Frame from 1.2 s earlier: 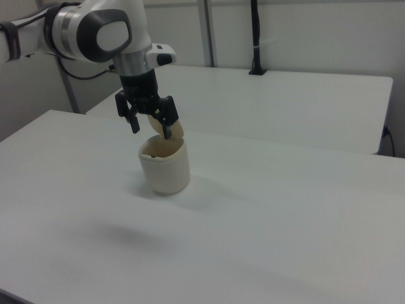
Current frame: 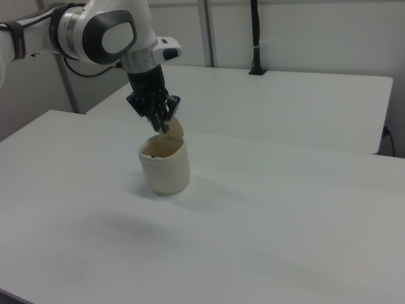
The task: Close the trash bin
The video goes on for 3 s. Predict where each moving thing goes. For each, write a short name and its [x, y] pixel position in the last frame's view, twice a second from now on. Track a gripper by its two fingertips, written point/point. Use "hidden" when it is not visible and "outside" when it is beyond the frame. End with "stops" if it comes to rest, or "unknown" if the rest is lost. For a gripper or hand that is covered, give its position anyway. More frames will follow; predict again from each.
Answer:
cream trash bin lid: [166, 124] [166, 124] [166, 124] [165, 126] [163, 134] [162, 140] [162, 145]
gripper: [169, 132]/[159, 131] [172, 99]/[172, 99] [175, 99]/[174, 99] [171, 115]/[171, 115] [164, 135]/[164, 135] [159, 147]/[159, 147] [157, 144]/[156, 144]

